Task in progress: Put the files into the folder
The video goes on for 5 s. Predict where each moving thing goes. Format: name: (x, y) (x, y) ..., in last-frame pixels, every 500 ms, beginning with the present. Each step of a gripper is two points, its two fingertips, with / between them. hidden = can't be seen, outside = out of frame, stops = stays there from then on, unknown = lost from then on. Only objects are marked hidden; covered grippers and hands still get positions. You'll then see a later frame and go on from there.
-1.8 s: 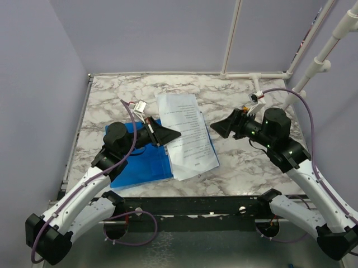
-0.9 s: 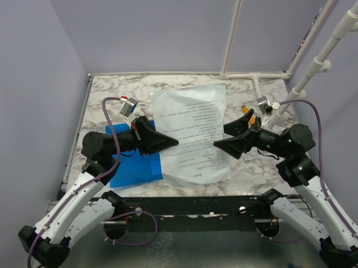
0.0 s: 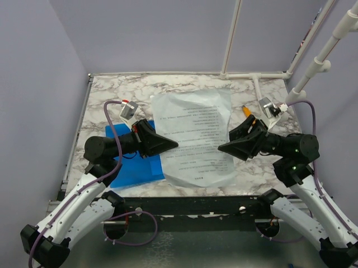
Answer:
printed paper sheet: (195, 138) (195, 136) (197, 134) (199, 132) (203, 124) (201, 125) (199, 129) (195, 135) (192, 141) stops
robot's left gripper: (178, 142)/(178, 142) (178, 141)/(178, 141) (180, 141)/(180, 141) (181, 136)/(183, 139) (162, 137)/(175, 135) (147, 146)/(164, 141) (143, 156)/(160, 151) (143, 160)/(160, 155) stops
robot's right gripper: (219, 145)/(216, 138) (213, 137)/(213, 137) (211, 135)/(211, 135) (210, 130)/(210, 130) (209, 122)/(209, 122) (203, 121)/(203, 121) (199, 122)/(199, 122) (199, 127)/(199, 127) (198, 135)/(198, 135) (196, 133)/(196, 133) (194, 134)/(194, 134)

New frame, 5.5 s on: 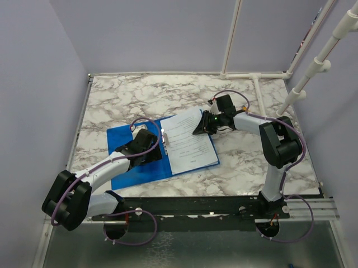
printed paper sheet: (189, 142) (189, 142) (189, 143) (189, 143) (189, 143) (189, 143) (189, 143) (189, 143) (197, 144) (208, 144) (214, 144)
blue folder: (161, 150) (160, 149) (160, 149) (160, 149) (160, 149) (160, 149) (160, 149) (160, 150) (168, 151) (180, 149) (185, 149)
robot's left gripper: (143, 159)/(160, 155) (143, 155)/(160, 151) (135, 146)/(154, 141) (115, 139)/(135, 132) (111, 138)/(132, 131) (113, 137)/(133, 130) (114, 137)/(134, 130) (114, 137)/(134, 130) (115, 137)/(135, 130) (119, 137)/(139, 132) (128, 148)/(146, 141)
robot's right gripper: (193, 134)/(195, 135) (194, 131)/(201, 134) (201, 125)/(211, 127) (192, 128)/(201, 128) (170, 134)/(179, 132) (165, 141)/(171, 139) (164, 141)/(168, 140) (167, 142)/(167, 142) (173, 143)/(173, 143) (190, 142)/(190, 142) (192, 143)/(192, 143)

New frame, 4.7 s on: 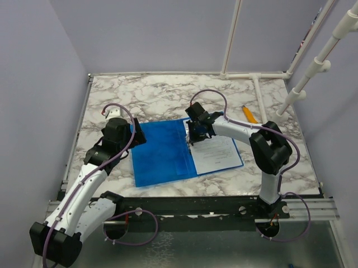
robot's left gripper: (124, 140)/(143, 134) (128, 156)/(145, 147) (133, 163)/(148, 153) (135, 161)/(148, 151) (135, 161)/(149, 151) (132, 162)/(147, 151) (134, 152)/(148, 141) (150, 158)/(164, 149) (156, 160)/(170, 151) stops

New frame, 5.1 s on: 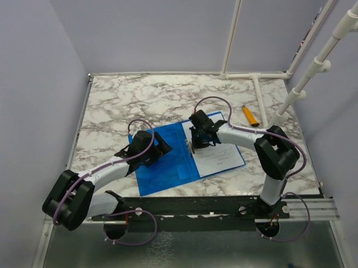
robot's right gripper: (193, 148)/(193, 148) (196, 143)/(197, 143) (188, 139)/(190, 139) (186, 148)/(188, 147) (188, 149)/(189, 149) (190, 151)/(190, 150) (191, 153)/(191, 153) (191, 154)/(191, 154) (192, 155)/(192, 155) (190, 155)/(190, 155) (186, 146)/(188, 145)

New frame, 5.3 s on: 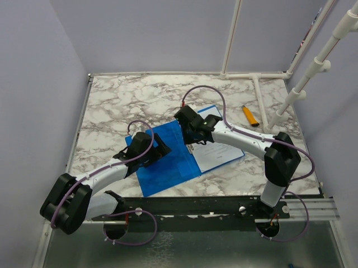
printed paper sheet: (210, 139) (211, 139) (211, 140) (211, 140) (211, 141) (216, 139) (223, 136) (230, 133) (231, 136) (227, 141) (216, 149)
blue folder: (184, 150) (184, 150) (185, 150) (185, 150) (184, 149) (186, 146) (190, 142) (193, 138) (196, 141) (194, 145) (188, 149)
robot's left gripper: (157, 158)/(170, 150) (152, 147)/(167, 140) (139, 136)/(157, 132) (129, 133)/(149, 131) (128, 134)/(148, 132) (126, 135)/(146, 132) (119, 140)/(139, 134) (129, 141)/(148, 135) (147, 146)/(154, 143) (154, 146)/(154, 146) (150, 147)/(150, 147)
robot's right gripper: (185, 141)/(189, 140) (184, 139)/(189, 138) (184, 142)/(188, 141) (184, 144)/(186, 143) (186, 143)/(186, 143) (189, 144)/(189, 144) (192, 136)/(192, 136) (201, 131)/(201, 131) (205, 134)/(205, 134) (206, 137)/(206, 137) (193, 144)/(197, 144)

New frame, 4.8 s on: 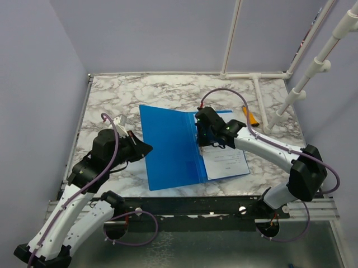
printed paper sheet: (221, 146) (210, 154) (198, 162) (196, 164) (193, 164) (190, 164) hidden hidden hidden hidden hidden
blue folder: (190, 147) (185, 152) (180, 156) (182, 158) (186, 159) (186, 159) (187, 161) (188, 163) stops
robot's left gripper: (152, 147)/(152, 147) (146, 151)/(146, 151) (146, 145)/(146, 145) (150, 142)/(153, 142) (162, 138)/(173, 137) (173, 139)/(181, 137) (182, 152)/(192, 148) (188, 159)/(200, 156) (185, 142)/(200, 140) (161, 149)/(169, 147) (153, 156)/(153, 156)
robot's right gripper: (198, 142)/(199, 142) (192, 142)/(204, 140) (205, 147)/(221, 146) (204, 157)/(220, 157) (200, 156)/(214, 158) (201, 158)/(215, 161) (214, 160)/(229, 166) (225, 153)/(239, 160) (222, 157)/(236, 162) (225, 158)/(229, 159) (216, 157)/(226, 159)

